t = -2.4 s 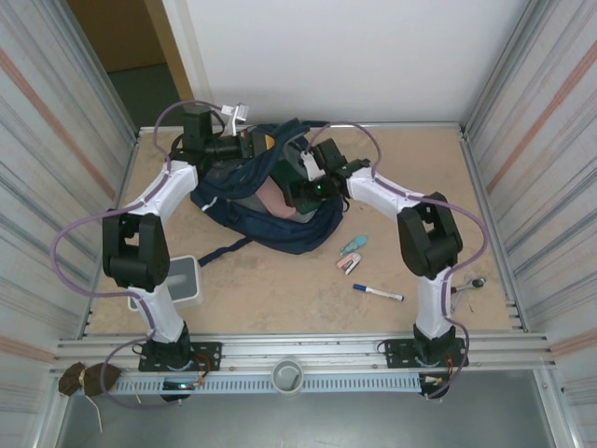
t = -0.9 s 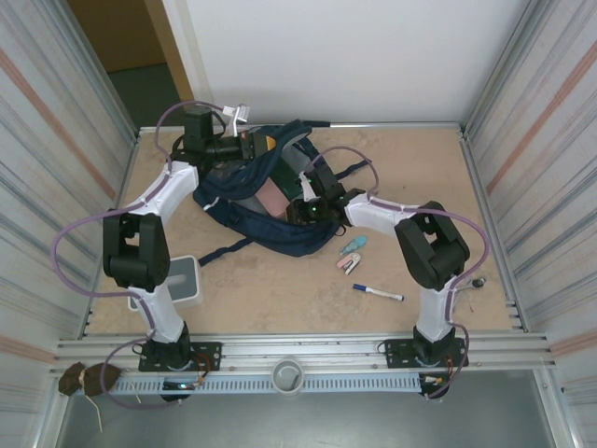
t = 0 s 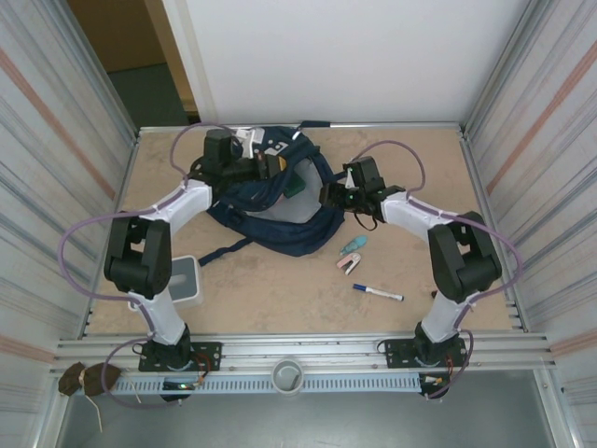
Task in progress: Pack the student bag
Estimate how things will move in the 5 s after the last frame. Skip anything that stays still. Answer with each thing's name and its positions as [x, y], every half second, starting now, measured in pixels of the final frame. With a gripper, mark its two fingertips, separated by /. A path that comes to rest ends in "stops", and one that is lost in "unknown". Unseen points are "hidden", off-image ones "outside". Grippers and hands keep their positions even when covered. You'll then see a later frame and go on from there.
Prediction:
navy blue backpack: [273, 192] [280, 187] [287, 181] [285, 181] [284, 179] [288, 179] stops
robot's left gripper: [284, 164]/[284, 164] [302, 179]/[303, 180] [252, 177]/[264, 190] [239, 202]/[244, 218] [247, 204]/[248, 208] [258, 205]/[258, 206] [261, 206]/[262, 207] [261, 205]/[261, 205] stops
robot's right gripper: [323, 197]/[340, 200] [340, 177]/[343, 178] [355, 161]/[370, 165] [334, 199]/[351, 202] [329, 207]/[341, 210] [322, 199]/[342, 198] [277, 225]/[292, 219] [276, 209]/[290, 203] [288, 203]/[292, 201] [309, 203]/[310, 203] [337, 203]/[337, 203]

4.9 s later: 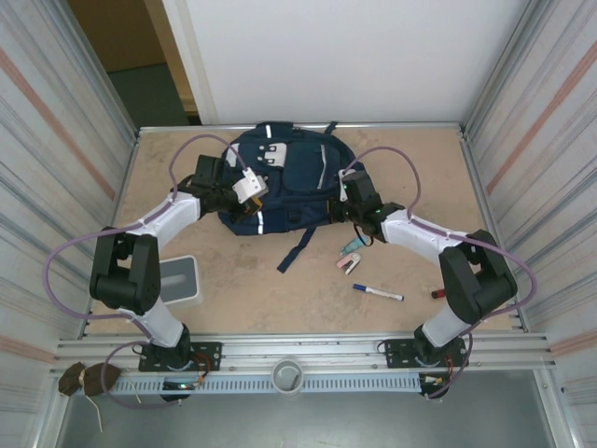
navy blue backpack: [290, 178] [285, 180] [281, 181] [277, 183] [274, 184] [271, 185] [268, 187] [265, 190] [264, 191] [261, 193] [259, 193]
robot's left gripper: [259, 204]/[260, 205] [268, 200]/[273, 218] [290, 202]/[292, 212] [274, 205]/[274, 206] [252, 195]/[258, 209] [291, 200]/[294, 214] [272, 208]/[272, 211] [258, 197]/[265, 218] [285, 211]/[286, 215] [253, 206]/[256, 212] [278, 203]/[282, 224]
robot's right gripper: [333, 204]/[334, 204] [328, 208]/[328, 208] [322, 213]/[322, 213] [331, 209]/[331, 209] [319, 209]/[319, 209] [311, 215]/[311, 215] [313, 211]/[314, 211] [309, 213]/[310, 212] [307, 213]/[307, 213] [312, 206]/[312, 206] [306, 210]/[306, 210]

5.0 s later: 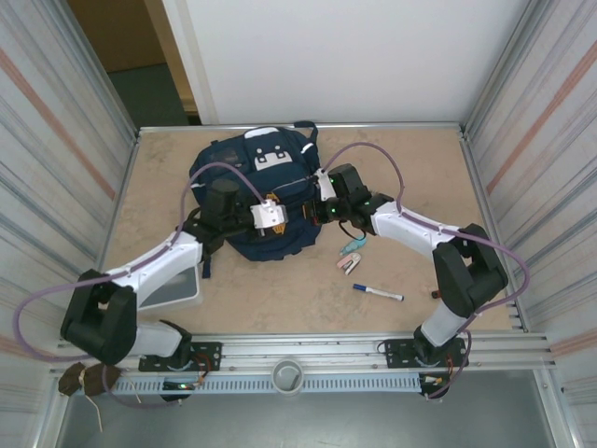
navy blue backpack: [259, 193] [261, 196] [261, 196] [261, 196] [260, 197] [262, 197] [272, 193] [282, 189] [283, 186] [281, 182] [281, 181]
robot's left gripper: [278, 203]/[283, 224] [268, 210]/[268, 211] [252, 201]/[260, 221] [281, 204]/[283, 212] [260, 209]/[260, 210] [262, 212]/[262, 213] [266, 215]/[266, 216] [266, 202]/[267, 204] [226, 186]/[241, 194] [236, 197]/[265, 204] [250, 195]/[280, 206]
robot's right gripper: [305, 210]/[306, 210] [307, 210]/[308, 210] [306, 208]/[306, 208] [302, 210]/[302, 210] [312, 188]/[312, 188] [325, 185]/[336, 186] [319, 173]/[325, 176] [350, 184]/[350, 184] [328, 208]/[335, 210] [334, 179]/[351, 183] [337, 180]/[355, 186]

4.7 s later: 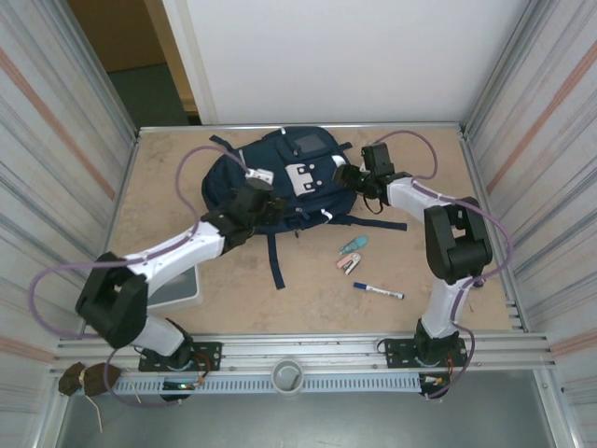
robot's left gripper: [246, 195]/[276, 203] [248, 194]/[276, 205] [238, 204]/[259, 210] [239, 212]/[248, 213] [240, 215]/[242, 215] [240, 218]/[244, 218] [243, 214]/[244, 214] [244, 214]/[245, 214] [270, 220]/[271, 220] [271, 222]/[271, 222] [250, 215]/[250, 215]
robot's right gripper: [338, 177]/[356, 184] [337, 180]/[356, 187] [337, 184]/[356, 189] [339, 182]/[358, 187] [333, 181]/[353, 185] [314, 196]/[334, 197] [320, 198]/[337, 200] [335, 184]/[352, 184] [310, 189]/[329, 192] [302, 200]/[304, 201] [316, 198]/[316, 198]

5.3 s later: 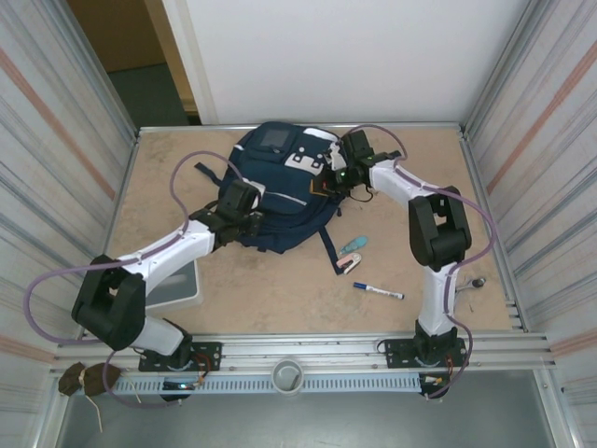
teal highlighter: [354, 245] [357, 242] [357, 242] [359, 240] [361, 238] stops
robot's left gripper: [251, 215]/[251, 216] [279, 218]/[280, 219] [276, 224]/[277, 225] [251, 222]/[251, 222] [271, 221]/[272, 222] [275, 222]/[276, 222] [262, 226]/[263, 226] [249, 219]/[256, 222] [276, 222]/[286, 226] [279, 225]/[287, 228] [280, 226]/[281, 226]
robot's right gripper: [312, 189]/[312, 190] [322, 184]/[333, 188] [319, 195]/[319, 195] [324, 189]/[325, 189] [317, 171]/[323, 173] [304, 195]/[317, 200] [315, 194]/[315, 194] [317, 190]/[318, 190] [316, 188]/[316, 188] stops

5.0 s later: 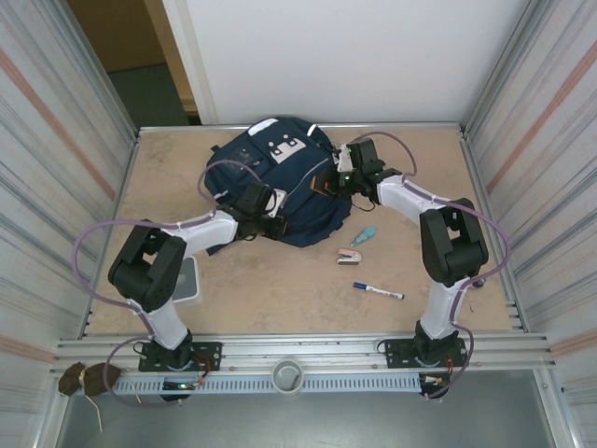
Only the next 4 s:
navy blue backpack: [279, 180] [280, 182] [281, 182] [281, 183] [280, 185] [279, 186] [279, 186] [280, 186] [279, 194]
small pink stapler: [349, 257] [349, 257] [349, 257] [349, 257] [349, 257] [346, 258] [339, 262] [334, 261] [305, 201]
robot's left gripper: [280, 226]/[281, 226] [259, 216]/[260, 216] [260, 201]/[283, 215] [288, 185]/[301, 198] [285, 186]/[286, 186] [286, 188]/[287, 189] [286, 188]/[287, 189] [285, 188]/[286, 189] [281, 170]/[283, 171]
robot's right gripper: [313, 186]/[313, 186] [320, 188]/[320, 188] [310, 180]/[310, 180] [306, 174]/[306, 174] [338, 196]/[354, 202] [332, 252]/[362, 250] [322, 272]/[344, 264] [328, 265]/[338, 261] [300, 193]/[308, 195]

